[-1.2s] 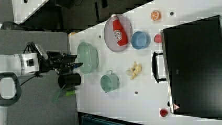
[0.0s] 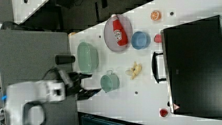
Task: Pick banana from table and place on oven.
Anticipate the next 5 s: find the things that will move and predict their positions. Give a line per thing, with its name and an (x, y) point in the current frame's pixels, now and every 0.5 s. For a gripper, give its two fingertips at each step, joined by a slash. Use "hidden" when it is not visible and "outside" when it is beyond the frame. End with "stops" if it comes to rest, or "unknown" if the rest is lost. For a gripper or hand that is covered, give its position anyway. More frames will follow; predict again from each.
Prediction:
peeled toy banana: (135, 70) (135, 70) (135, 70) (135, 70) (122, 69) (105, 68) (106, 70) (135, 74) (163, 79) (168, 74) (169, 67)
black robot gripper: (92, 75)/(101, 89) (112, 70)/(120, 82) (128, 66)/(136, 76) (132, 69)/(140, 75) (119, 69)/(126, 74) (101, 68)/(109, 72) (102, 69)/(110, 73) (130, 72)/(139, 77) (158, 75)/(167, 82) (162, 71)/(174, 81) (162, 65)/(177, 79)

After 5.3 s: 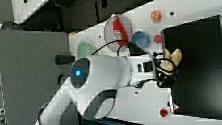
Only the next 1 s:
black robot gripper: (162, 62)/(179, 77) (116, 69)/(130, 84) (70, 77)/(82, 91)

